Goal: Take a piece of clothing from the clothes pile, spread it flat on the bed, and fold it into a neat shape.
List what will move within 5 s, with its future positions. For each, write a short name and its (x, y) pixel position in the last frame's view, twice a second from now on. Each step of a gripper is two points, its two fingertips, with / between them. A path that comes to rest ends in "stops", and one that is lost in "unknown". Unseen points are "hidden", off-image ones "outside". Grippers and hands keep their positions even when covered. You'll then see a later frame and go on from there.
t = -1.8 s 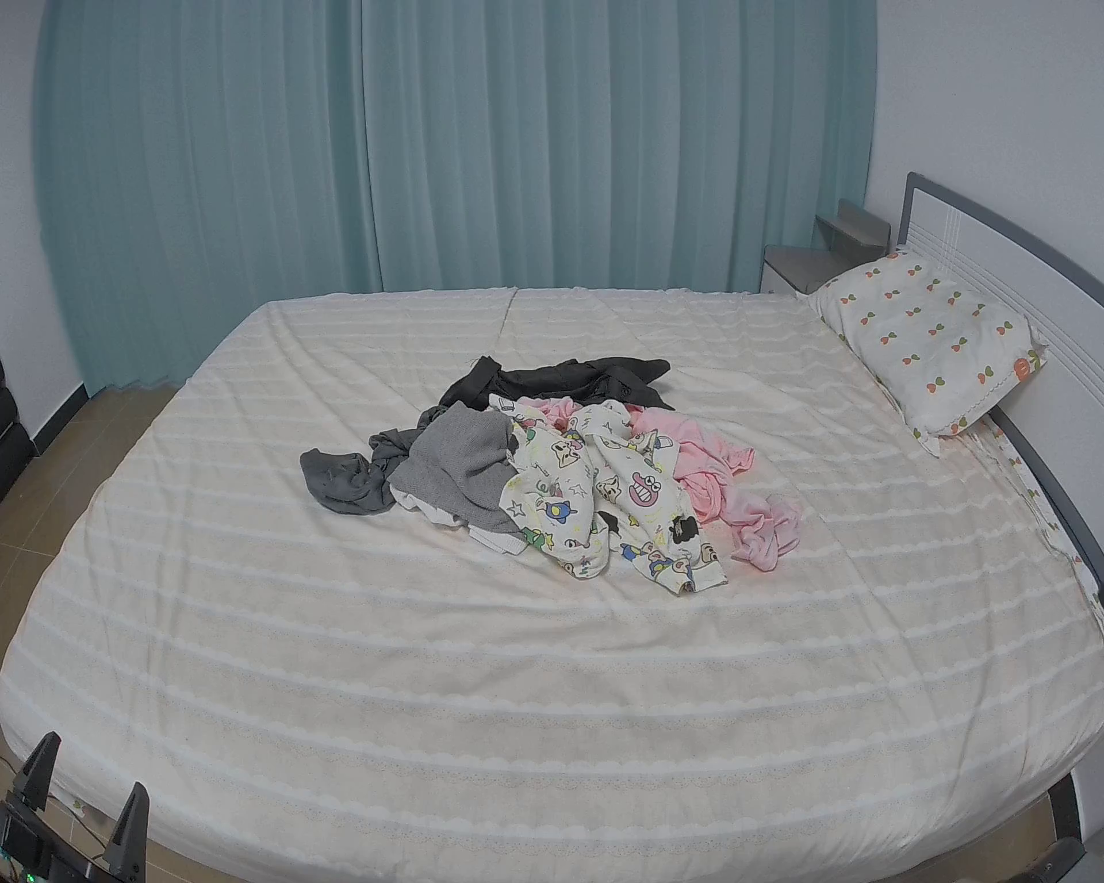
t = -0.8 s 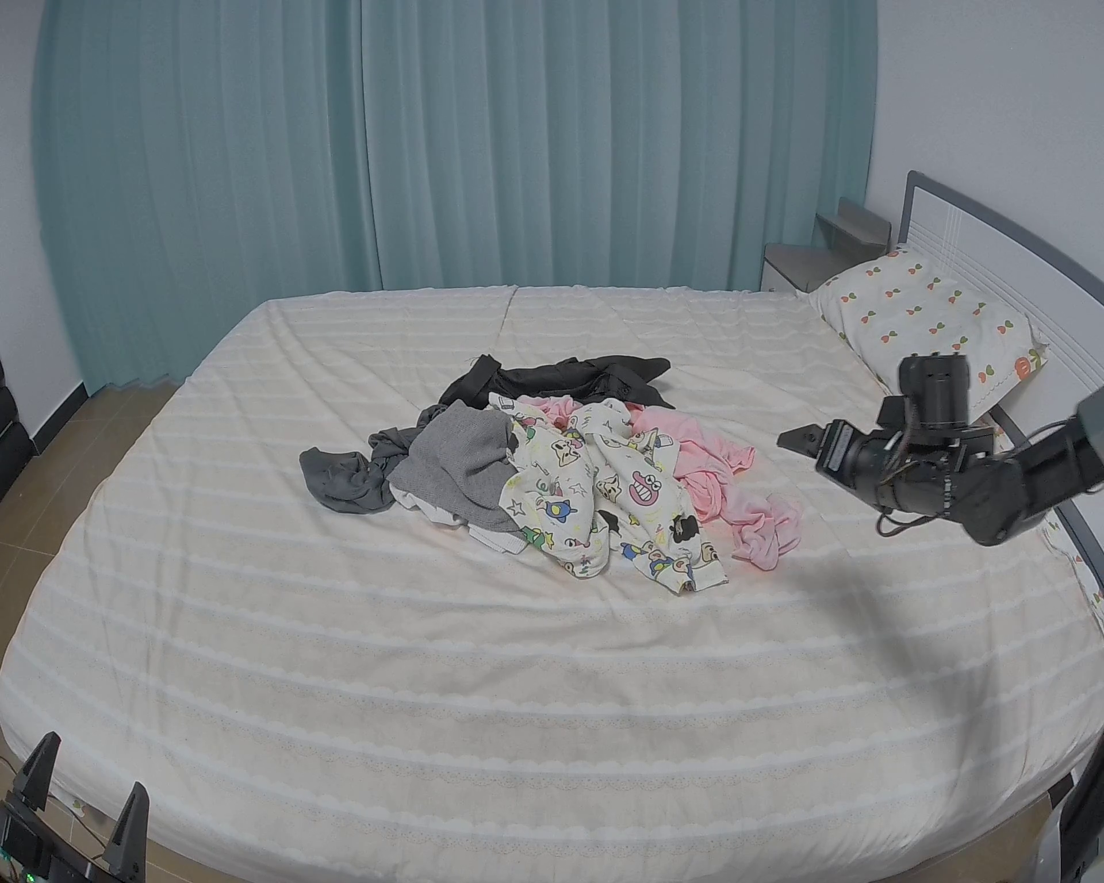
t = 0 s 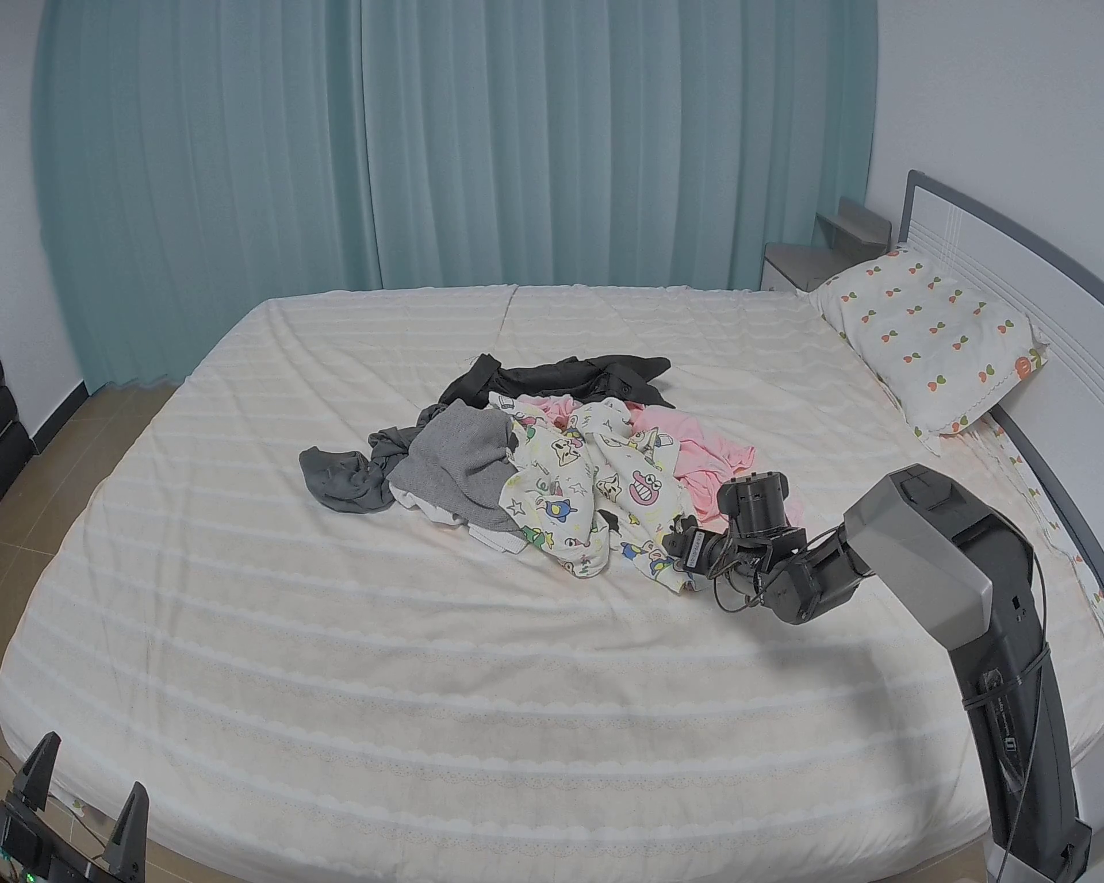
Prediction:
white cartoon-print pajama shirt: (607, 493) (604, 497) (601, 501) (599, 509) (602, 538) (601, 563) (582, 573) (568, 563) (563, 554) (568, 552) (578, 551)
robot's left gripper: (59, 737)/(139, 785) (59, 737)/(139, 785) (59, 737)/(139, 785) (59, 737)/(139, 785) (48, 724)/(124, 774) (70, 604)/(132, 695) (326, 650)/(400, 736) (431, 640)/(532, 689) (454, 636)/(555, 667) (480, 648)/(572, 664) (498, 668)/(563, 677)
robot's right gripper: (667, 541)/(729, 557) (660, 561)/(694, 567) (681, 591)/(685, 591) (698, 629)/(702, 630) (715, 635)/(718, 636) (678, 590)/(681, 590) (600, 450)/(604, 452) (540, 386)/(545, 388) (537, 382)/(542, 384) (554, 368)/(559, 371) (579, 356)/(583, 359)

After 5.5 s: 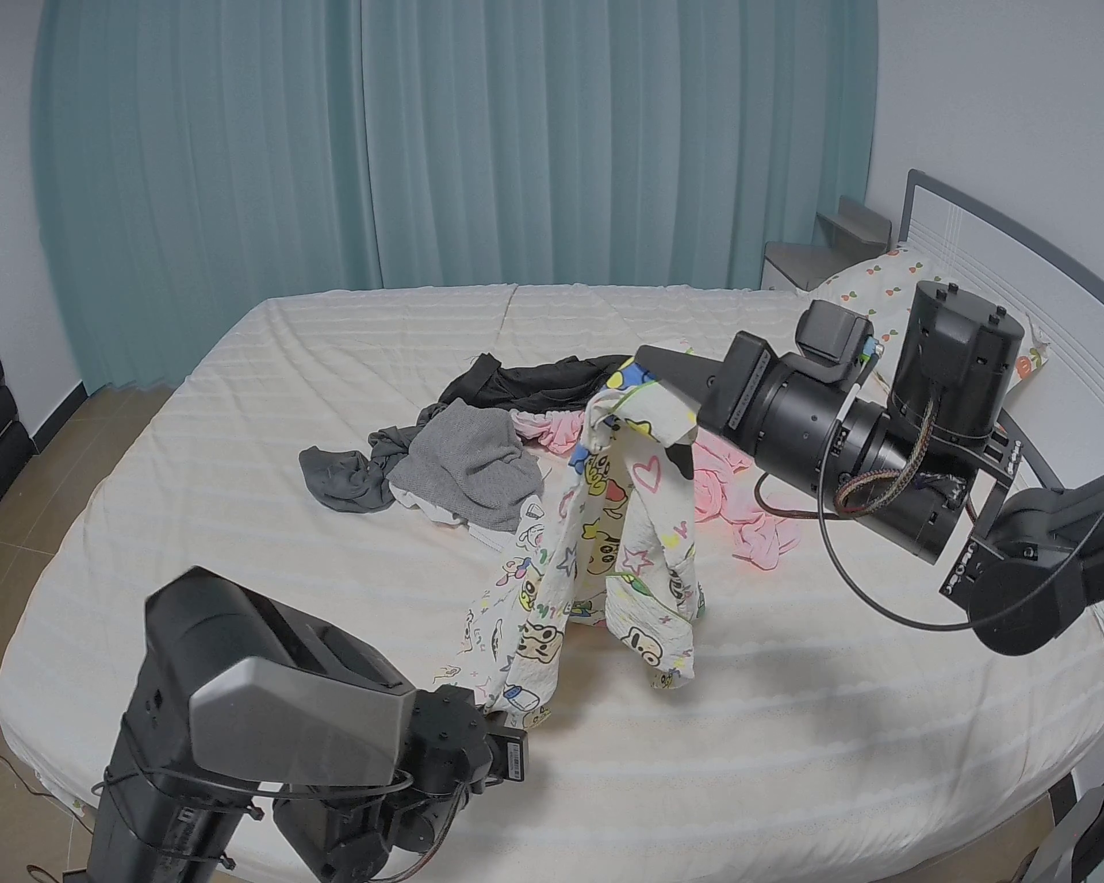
white cartoon-print pajama shirt: (595, 552) (608, 516) (621, 479) (578, 410) (590, 478) (586, 480) (581, 481) (574, 483) (556, 485) (537, 487) (527, 489)
robot's left gripper: (491, 702)/(495, 702) (417, 583)/(421, 583) (374, 382)/(378, 381) (324, 324)/(328, 322) (325, 391)/(329, 389) (316, 416)/(320, 415) (311, 405)/(315, 403) (288, 391)/(292, 389) (258, 382)/(262, 379) (246, 378)/(249, 375) (245, 386)/(249, 384)
robot's right gripper: (653, 358)/(657, 361) (752, 402)/(755, 404) (802, 286)/(805, 290) (830, 232)/(832, 236) (817, 284)/(820, 288) (821, 297)/(824, 301) (823, 301)/(826, 305) (803, 296)/(806, 300) (782, 293)/(784, 297) (763, 294)/(766, 298) (763, 299)/(766, 303)

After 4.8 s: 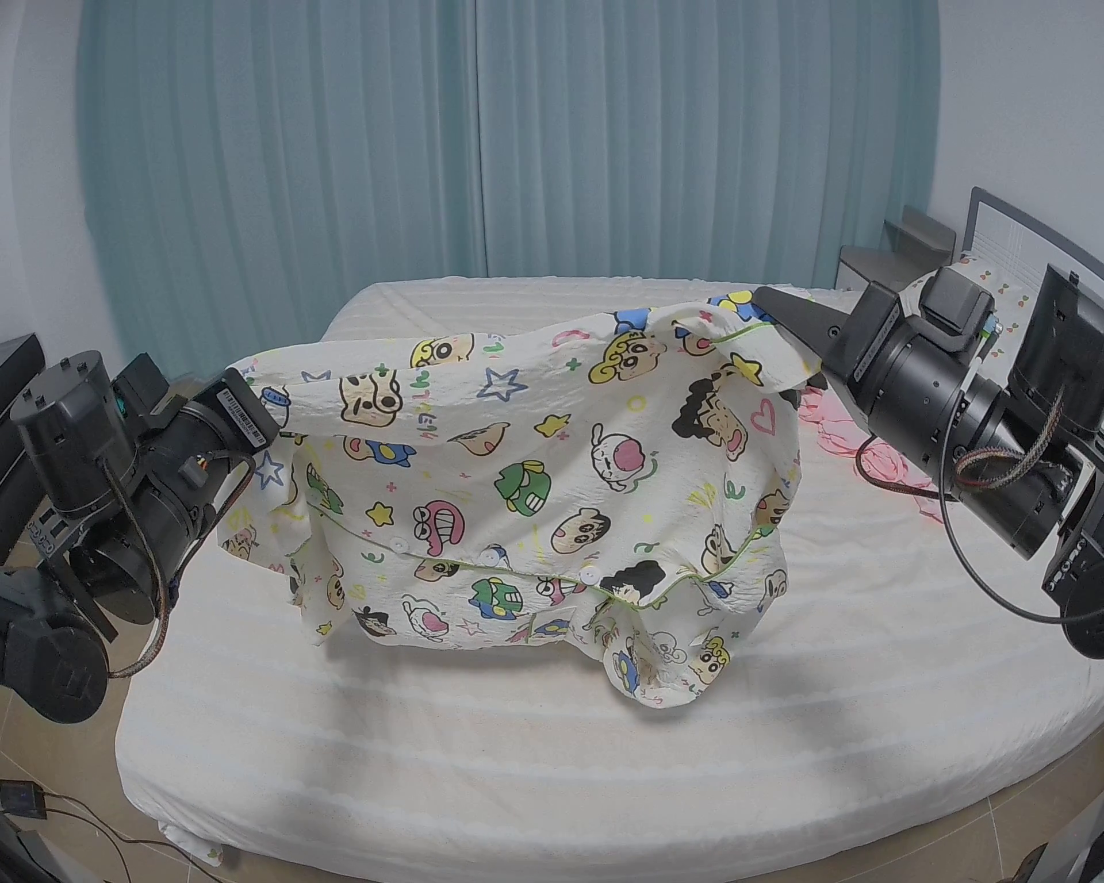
white cartoon-print pajama shirt: (526, 488) (529, 490) (529, 495) (533, 510) (547, 539) (555, 571) (561, 611) (561, 630) (561, 601) (558, 627) (548, 651)
robot's left gripper: (245, 378)/(248, 375) (243, 396)/(247, 393) (223, 406)/(226, 404) (183, 403)/(186, 400) (158, 458)/(161, 456) (167, 486)/(171, 485) (143, 528)/(146, 527) (194, 524)/(198, 523) (259, 474)/(263, 472) (330, 470)/(334, 468) (376, 489)/(380, 488)
robot's right gripper: (762, 295)/(765, 299) (764, 311)/(767, 315) (796, 325)/(798, 329) (872, 291)/(873, 296) (921, 318)/(920, 322) (906, 341)/(905, 344) (1009, 354)/(1004, 356) (931, 363)/(930, 365) (863, 373)/(865, 375) (797, 387)/(800, 388) (723, 446)/(727, 447)

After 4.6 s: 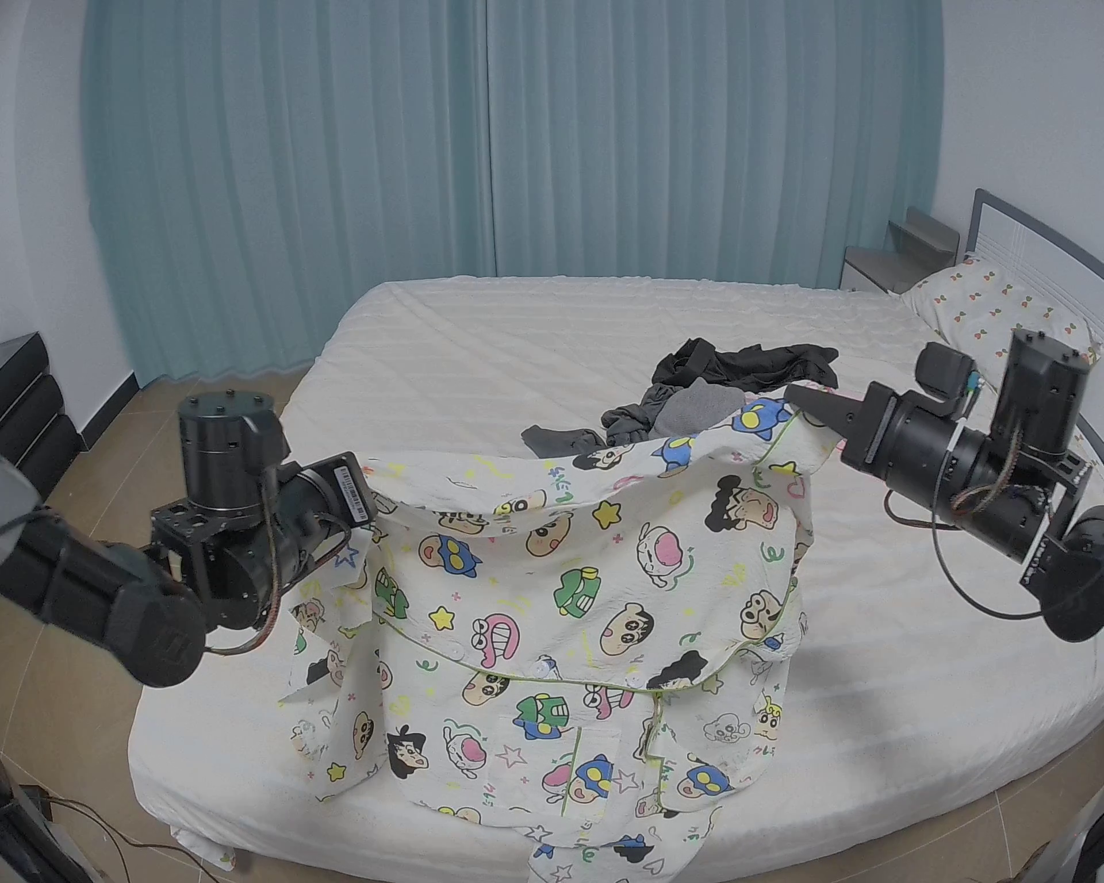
white cartoon-print pajama shirt: (557, 635) (546, 655) (535, 674) stops
robot's left gripper: (342, 476)/(346, 474) (379, 494)/(382, 493) (350, 518)/(402, 499) (310, 509)/(368, 477) (317, 506)/(376, 475) (295, 508)/(359, 487) (298, 504)/(359, 469) (286, 540)/(343, 497) (245, 593)/(296, 534) (231, 587)/(283, 525) (235, 590)/(290, 532)
robot's right gripper: (783, 398)/(786, 399) (711, 451)/(714, 452) (652, 449)/(700, 482) (683, 460)/(723, 513) (698, 530)/(745, 570) (710, 573)/(760, 605) (715, 631)/(769, 648) (706, 660)/(761, 672) (688, 691)/(749, 695) (702, 686)/(727, 690) (736, 666)/(740, 667)

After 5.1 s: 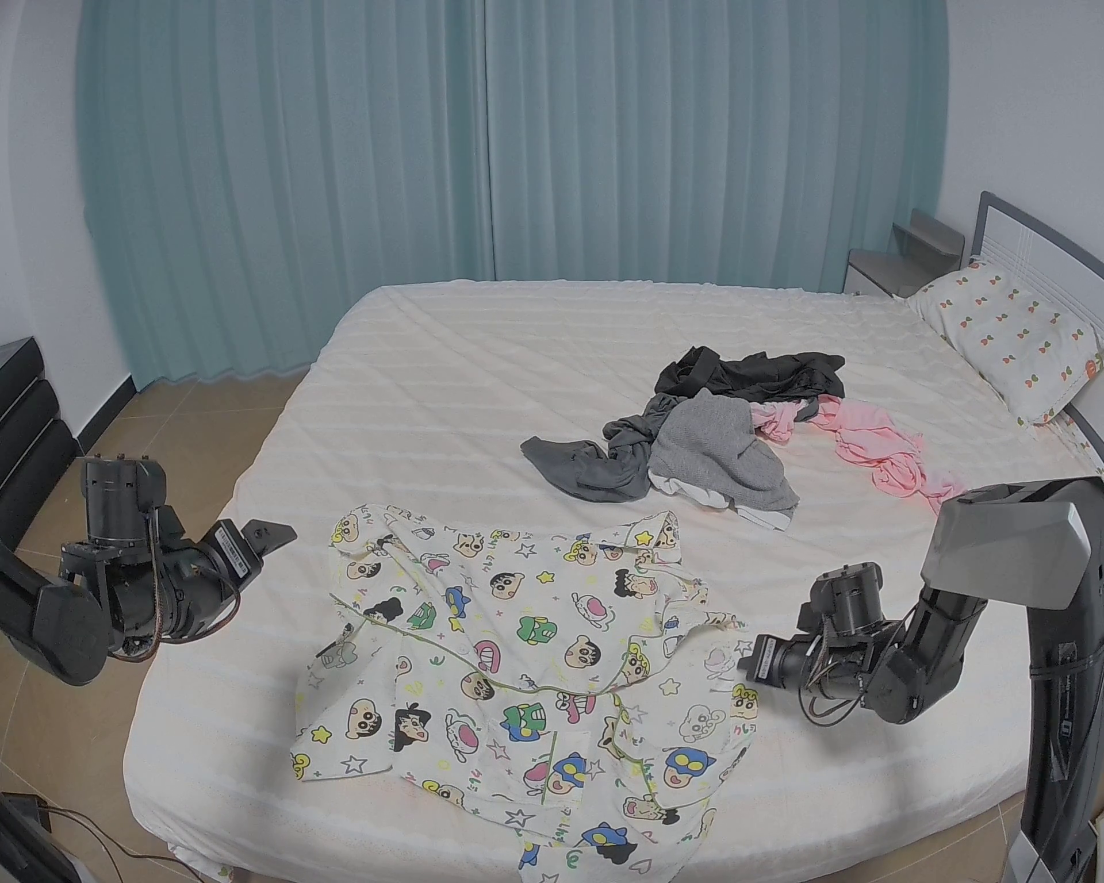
white cartoon-print pajama shirt: (530, 676) (531, 676) (531, 676) (531, 676) (537, 674) (552, 670) (568, 666) stops
robot's left gripper: (236, 600)/(293, 547) (248, 654)/(310, 610) (251, 663)/(313, 620) (252, 646)/(312, 602) (250, 641)/(310, 597) (247, 657)/(309, 616) (262, 673)/(326, 640) (302, 697)/(368, 677) (307, 713)/(373, 696) (301, 718)/(366, 705) (329, 707)/(332, 707)
robot's right gripper: (751, 655)/(754, 656) (785, 636)/(788, 637) (757, 668)/(761, 669) (710, 671)/(769, 685) (728, 666)/(731, 667) (784, 624)/(786, 626) (807, 606)/(809, 607) (818, 601)/(820, 602) (790, 605)/(841, 631) (731, 691)/(791, 699) (728, 752)/(792, 745)

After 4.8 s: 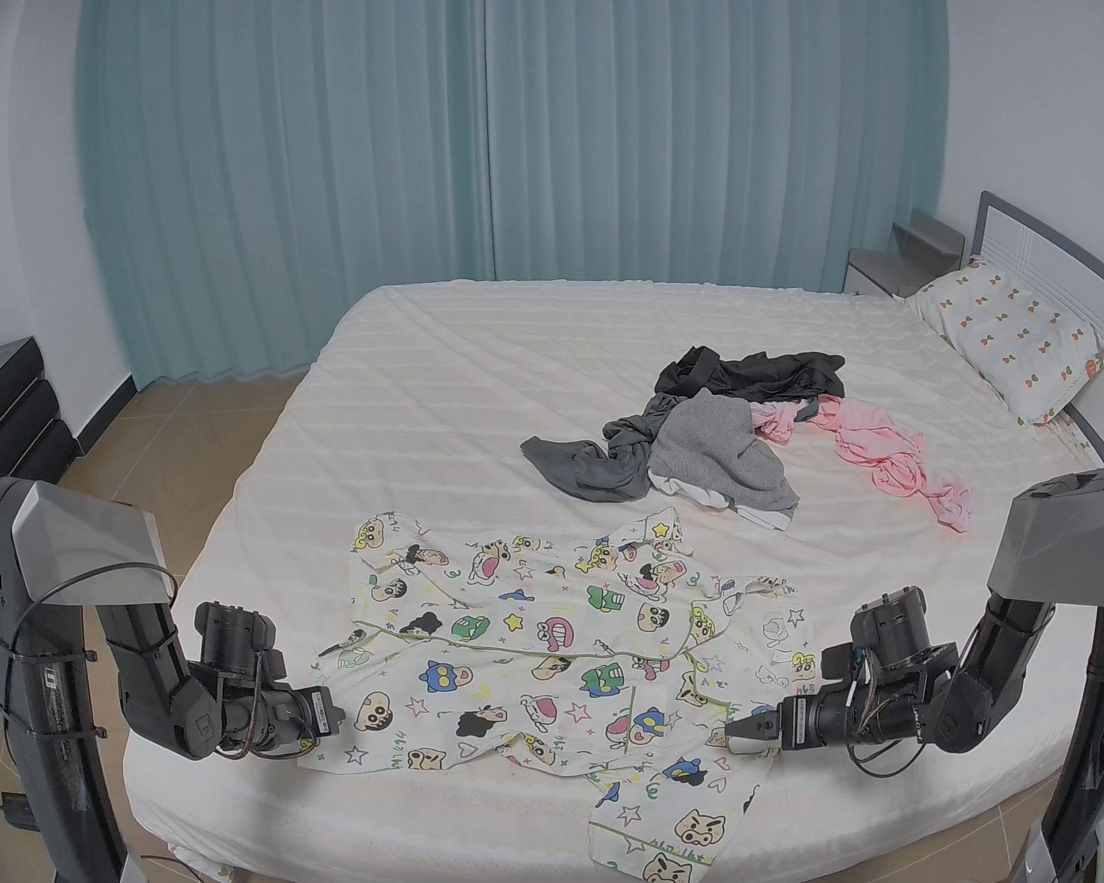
white cartoon-print pajama shirt: (576, 662) (573, 664) (571, 666) (571, 666) (571, 666) (571, 666) (580, 659) (591, 650) (593, 648) (592, 638) (590, 623)
robot's left gripper: (328, 717)/(336, 716) (316, 663)/(319, 662) (299, 621)/(302, 620) (307, 666)/(310, 665) (302, 688)/(305, 687) (301, 690)/(304, 689) (301, 691)/(304, 691) (304, 693)/(306, 692) (283, 648)/(285, 648) (269, 636)/(272, 634) (275, 655)/(277, 654)
robot's right gripper: (728, 733)/(792, 728) (722, 783)/(788, 771) (745, 741)/(813, 733) (741, 733)/(810, 726) (774, 625)/(832, 641) (781, 629)/(785, 630) (816, 571)/(818, 572) (822, 540)/(826, 542) (816, 557)/(866, 583) (810, 646)/(867, 665) (728, 726)/(797, 733)

